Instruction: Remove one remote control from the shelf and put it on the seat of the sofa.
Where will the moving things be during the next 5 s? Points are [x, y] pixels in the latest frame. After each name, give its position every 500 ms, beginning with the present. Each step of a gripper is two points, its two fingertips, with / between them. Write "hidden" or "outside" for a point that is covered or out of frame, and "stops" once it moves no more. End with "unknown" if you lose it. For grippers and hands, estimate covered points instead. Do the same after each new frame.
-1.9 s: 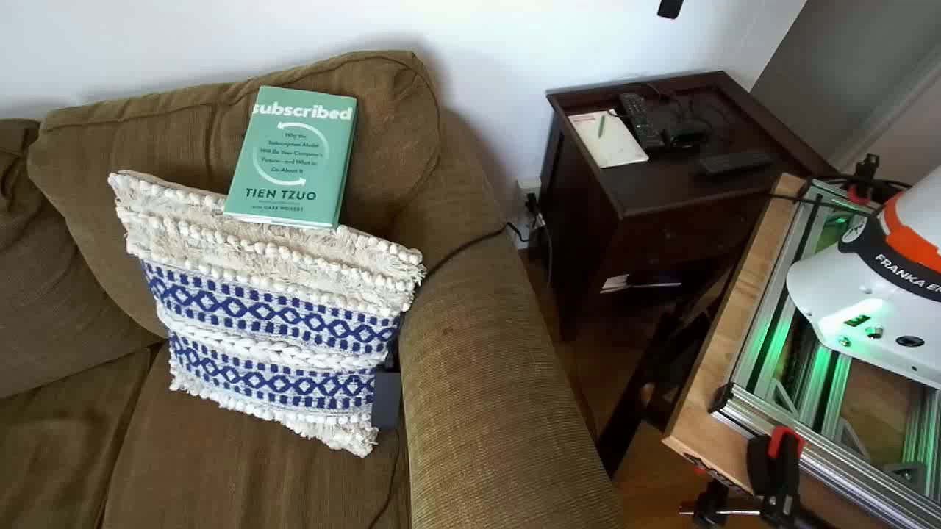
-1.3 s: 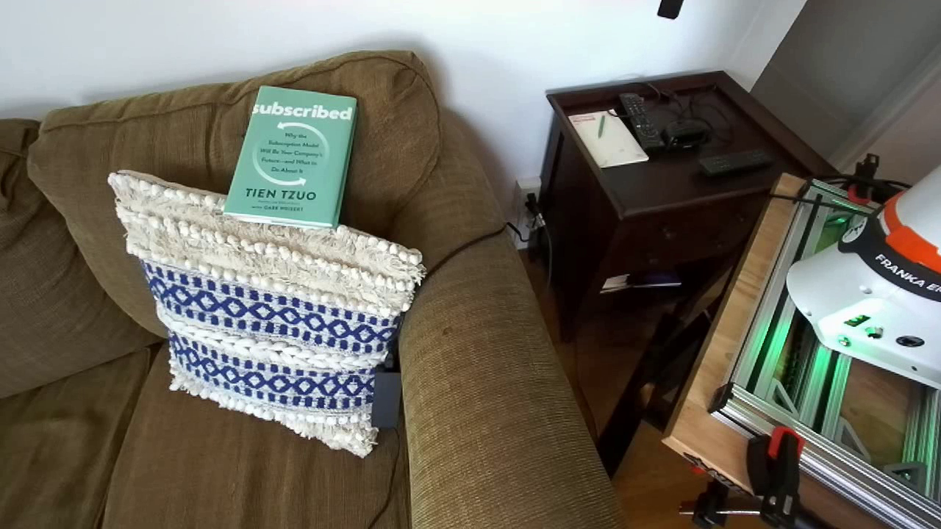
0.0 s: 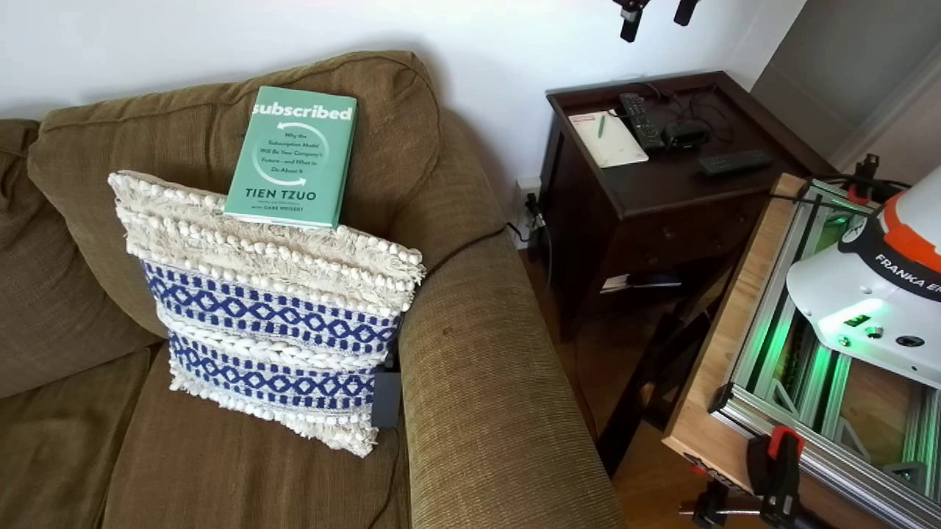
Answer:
long black remote control: [641, 121] [641, 121] [641, 121] [641, 121] [641, 121] [641, 121] [641, 121] [641, 121] [641, 121] [645, 122] [663, 124]
gripper: [678, 23]/[629, 40] [681, 71]/[628, 80] [686, 83]/[638, 85] [682, 86]/[635, 88] [681, 90]/[635, 92] [670, 105]/[628, 109] [666, 110]/[627, 115] [667, 115]/[631, 123] [657, 126]/[634, 130] [655, 127]/[635, 131] [669, 121]/[646, 126]

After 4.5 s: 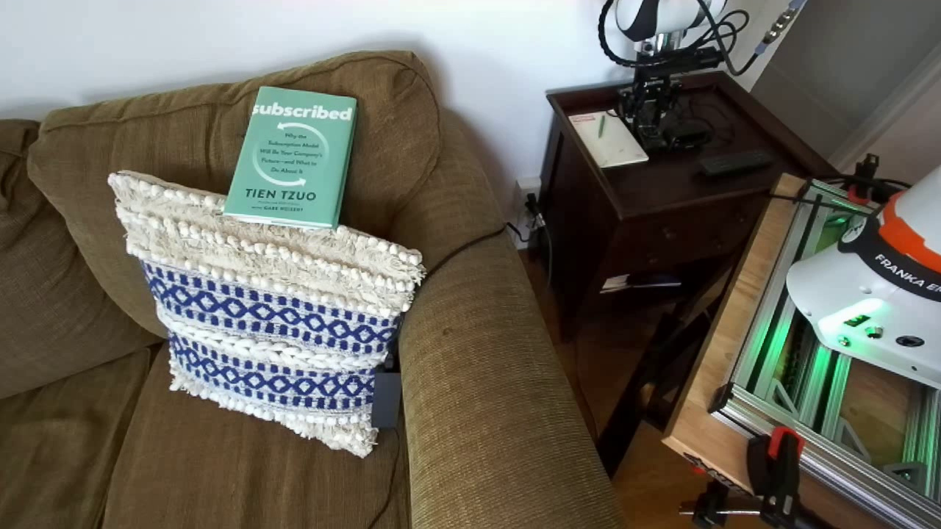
long black remote control: [644, 122] [662, 124] [679, 126] [693, 127] [662, 122] [645, 111] [613, 107] [598, 113] [583, 118] [559, 127] [502, 158]
gripper: [655, 127]/[634, 131] [667, 121]/[645, 126] [699, 125]/[674, 134] [710, 125]/[686, 134] [675, 124]/[652, 126] [656, 119]/[635, 115] [621, 123]/[600, 114] [587, 133]/[564, 123] [587, 132]/[565, 123] [570, 144]/[547, 138] [512, 173]/[485, 175]

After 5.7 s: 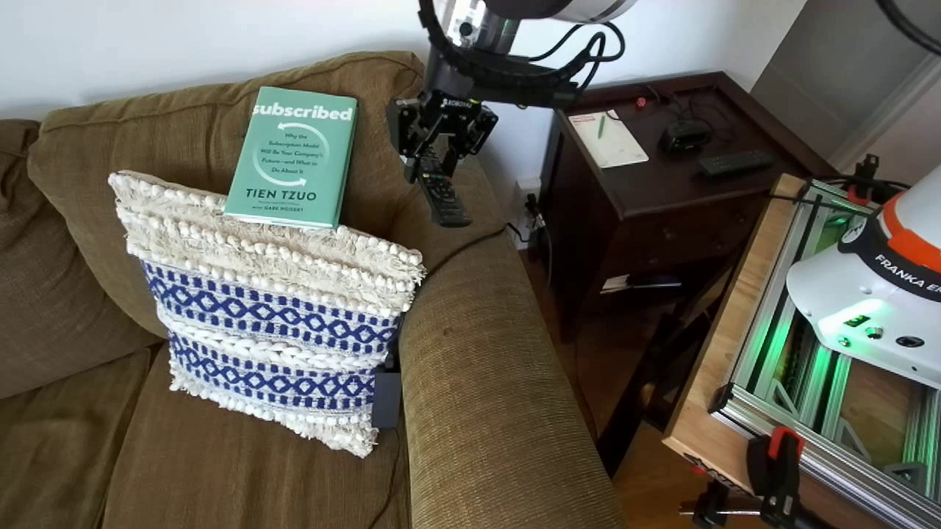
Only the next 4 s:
long black remote control: [431, 170] [395, 158] [370, 159] [366, 156] hidden hidden hidden hidden hidden
gripper: [443, 177]/[411, 179] [407, 164]/[375, 163] [383, 168]/[352, 165] [380, 162]/[349, 159] [388, 144]/[336, 142] [397, 133]/[343, 141] [449, 112]/[399, 128] [503, 75]/[458, 92] [567, 52]/[537, 69]

